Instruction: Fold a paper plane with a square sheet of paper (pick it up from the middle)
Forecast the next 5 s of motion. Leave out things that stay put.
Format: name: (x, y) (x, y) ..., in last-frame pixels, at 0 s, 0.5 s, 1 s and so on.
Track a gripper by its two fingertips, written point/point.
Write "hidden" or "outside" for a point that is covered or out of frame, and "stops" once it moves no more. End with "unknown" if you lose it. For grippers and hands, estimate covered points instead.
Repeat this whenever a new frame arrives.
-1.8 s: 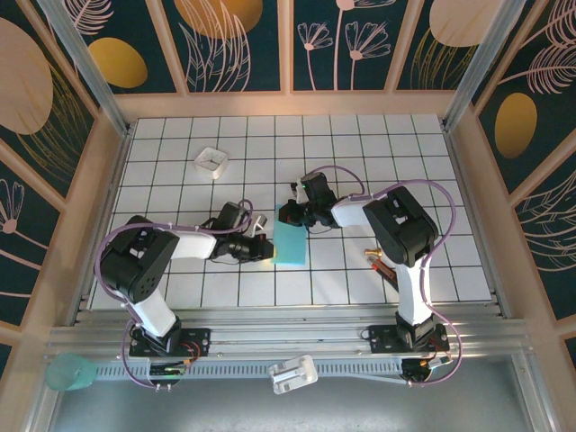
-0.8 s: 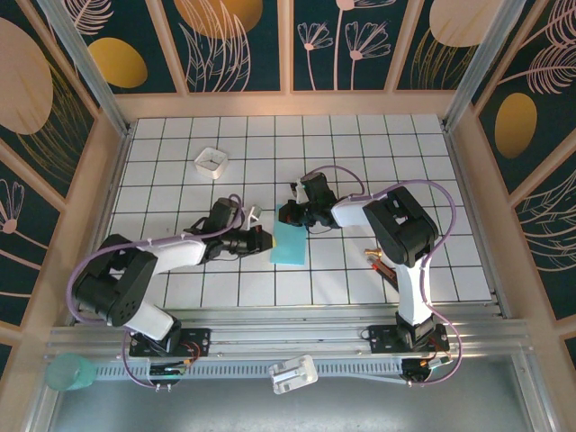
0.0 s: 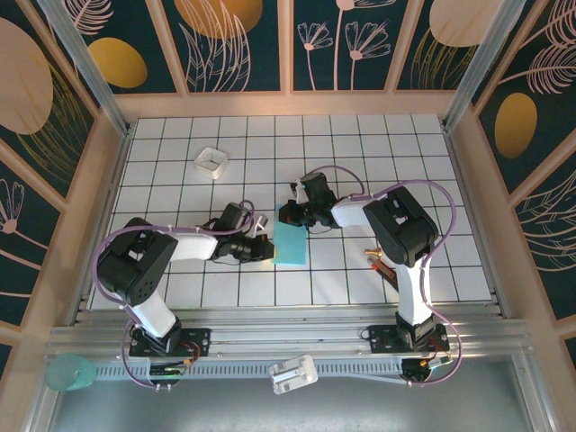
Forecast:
robot's left gripper: (274, 255)/(274, 255) (273, 262)/(273, 262) (267, 251)/(274, 249) (268, 235)/(278, 231) (271, 232)/(281, 230) (279, 239)/(284, 238) (279, 251)/(280, 251) (278, 255)/(279, 255) (283, 222)/(284, 222) (281, 229)/(282, 229) (281, 229)/(282, 229)
robot's right gripper: (280, 218)/(280, 218) (280, 218)/(280, 218) (279, 221)/(279, 221) (299, 229)/(308, 230) (302, 223)/(313, 225) (304, 243)/(314, 244) (300, 262)/(308, 264) (298, 261)/(307, 264) (299, 259)/(309, 262) (299, 260)/(311, 264) (295, 259)/(306, 262)

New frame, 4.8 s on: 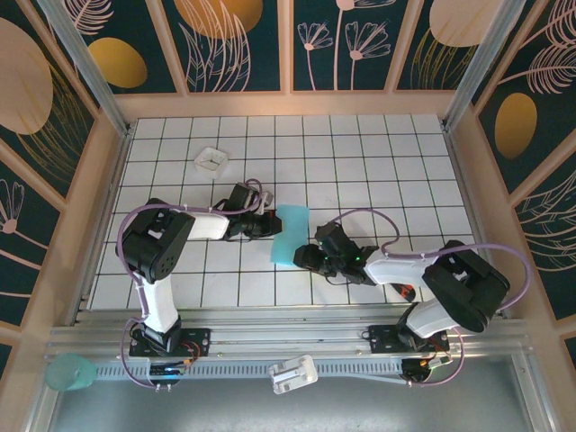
folded light blue paper: (291, 236) (291, 235) (291, 235) (290, 237) (289, 238) (289, 238) (290, 240) (296, 250) (299, 255) stops
robot's left gripper: (281, 229)/(282, 229) (281, 229)/(282, 229) (281, 229)/(282, 229) (271, 233)/(283, 236) (282, 250)/(296, 265) (294, 250)/(302, 259) (298, 253)/(299, 254) (306, 266)/(306, 266) (300, 267)/(300, 267) (293, 262)/(293, 262) (290, 255)/(290, 256)
robot's right gripper: (296, 259)/(308, 263) (295, 254)/(302, 258) (302, 242)/(303, 243) (301, 243)/(301, 243) (300, 243)/(300, 243) (300, 242)/(300, 242) (299, 241)/(301, 243) (317, 219)/(324, 225) (302, 233)/(306, 234) (303, 239)/(307, 240) (303, 239)/(307, 239)

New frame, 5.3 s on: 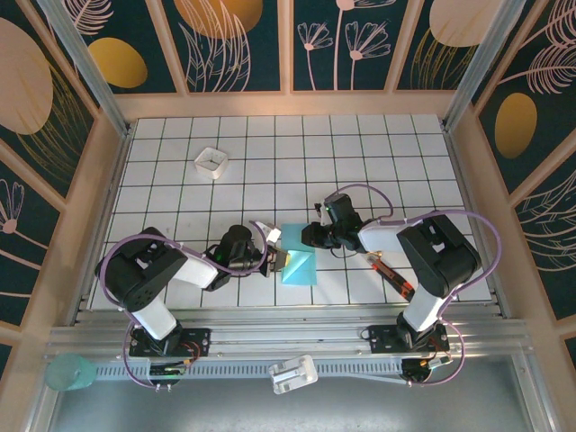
robot's right gripper: (303, 239)/(307, 239) (303, 238)/(307, 239) (302, 237)/(306, 238) (301, 236)/(307, 237) (300, 228)/(307, 229) (301, 230)/(308, 230) (308, 235)/(310, 236) (288, 263)/(288, 263) (284, 269)/(284, 269) stops

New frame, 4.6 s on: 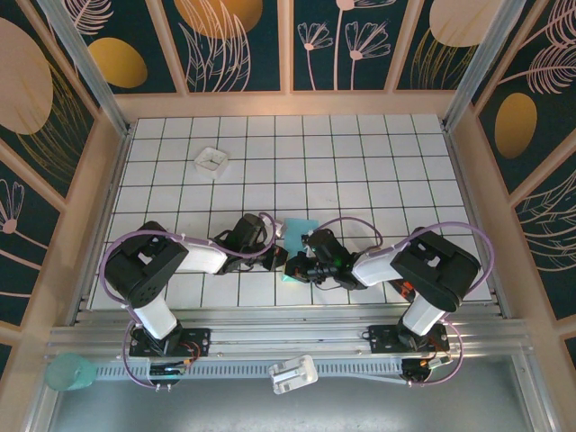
robot's right gripper: (285, 271)/(285, 271) (285, 272)/(285, 272) (282, 276)/(282, 276) (281, 278)/(281, 278) (291, 258)/(291, 258) (296, 257)/(296, 257) (303, 258)/(303, 258) (306, 252)/(306, 252) stops

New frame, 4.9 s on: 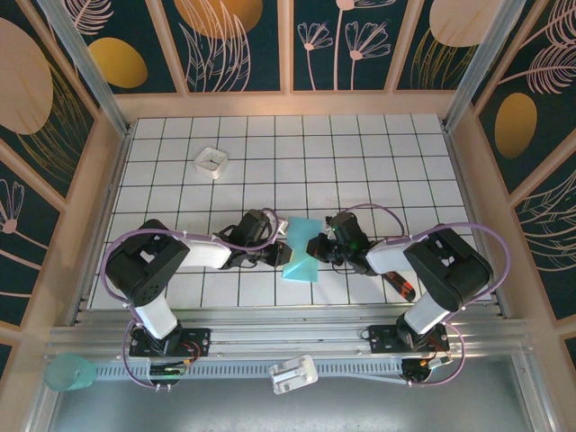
robot's left gripper: (288, 253)/(290, 254) (285, 243)/(288, 244) (298, 266)/(298, 266) (295, 267)/(296, 267) (295, 268)/(295, 268) (290, 272)/(291, 273) (285, 277)/(286, 277) (279, 280)/(279, 281) (291, 269)/(292, 269) stops

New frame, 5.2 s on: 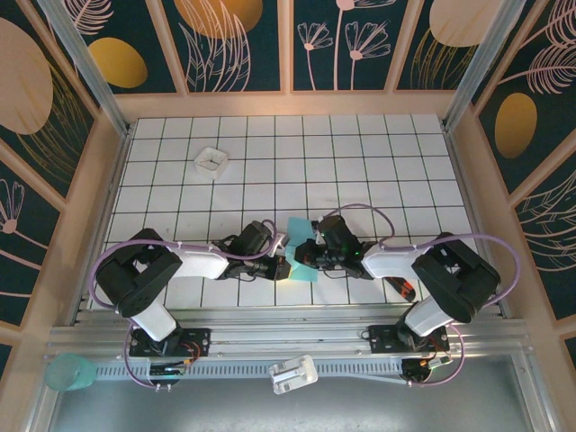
robot's left gripper: (289, 272)/(289, 272) (289, 272)/(289, 272) (289, 272)/(289, 272) (289, 272)/(289, 272) (289, 272)/(289, 272) (289, 272)/(289, 272) (288, 272)/(289, 272) (290, 268)/(293, 269) (302, 263)/(302, 263) (298, 267)/(298, 267) (285, 266)/(286, 266)
robot's right gripper: (295, 256)/(295, 256) (293, 263)/(293, 263) (293, 264)/(293, 264) (298, 262)/(298, 262) (307, 254)/(307, 254) (314, 249)/(314, 249) (317, 241)/(317, 241) (309, 251)/(309, 251) stops

